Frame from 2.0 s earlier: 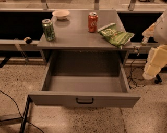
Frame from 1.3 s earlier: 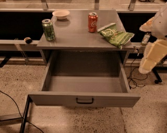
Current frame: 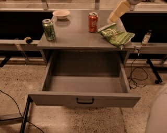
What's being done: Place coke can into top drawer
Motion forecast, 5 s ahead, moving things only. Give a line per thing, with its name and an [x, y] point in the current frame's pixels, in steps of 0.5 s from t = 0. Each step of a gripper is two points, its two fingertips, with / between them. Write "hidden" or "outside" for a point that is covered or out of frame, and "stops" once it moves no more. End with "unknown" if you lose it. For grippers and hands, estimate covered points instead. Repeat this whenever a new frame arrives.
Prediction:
cream two-finger gripper: [109, 22]/[117, 0] [95, 20]/[108, 1] [90, 24]/[105, 6] [88, 26]/[103, 9] [87, 24]/[102, 7] [86, 22]/[102, 6] [85, 21]/[103, 7] [86, 21]/[102, 9] [88, 18]/[98, 11] [89, 17]/[95, 12] [87, 14]/[93, 9]

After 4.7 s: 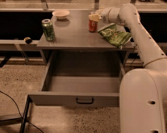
red coke can: [93, 22] [90, 19] [88, 17] [86, 20] [82, 33] [82, 33] [81, 33] [82, 35] [82, 43] [81, 48] [81, 53]
cream two-finger gripper: [89, 17]/[95, 12] [86, 13]/[92, 7] [84, 12]/[91, 4] [82, 16]/[88, 7] [78, 29]/[83, 20] [77, 29]/[82, 21] [77, 30]/[82, 21] [78, 32]/[82, 23] [78, 40]/[81, 29] [77, 46]/[79, 34] [77, 52]/[78, 40]

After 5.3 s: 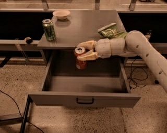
red coke can: [81, 58] [83, 63] [86, 64] [91, 66] [95, 67] [98, 70] [98, 76] [97, 78] stops
cream two-finger gripper: [78, 58]/[78, 46] [81, 64]/[80, 52] [85, 66]/[84, 54] [89, 68]/[89, 55] [93, 70]/[93, 57] [96, 73]/[96, 60] [97, 78]/[97, 66] [95, 79]/[95, 68] [95, 80]/[94, 69] [95, 81]/[95, 69] [98, 84]/[98, 65]

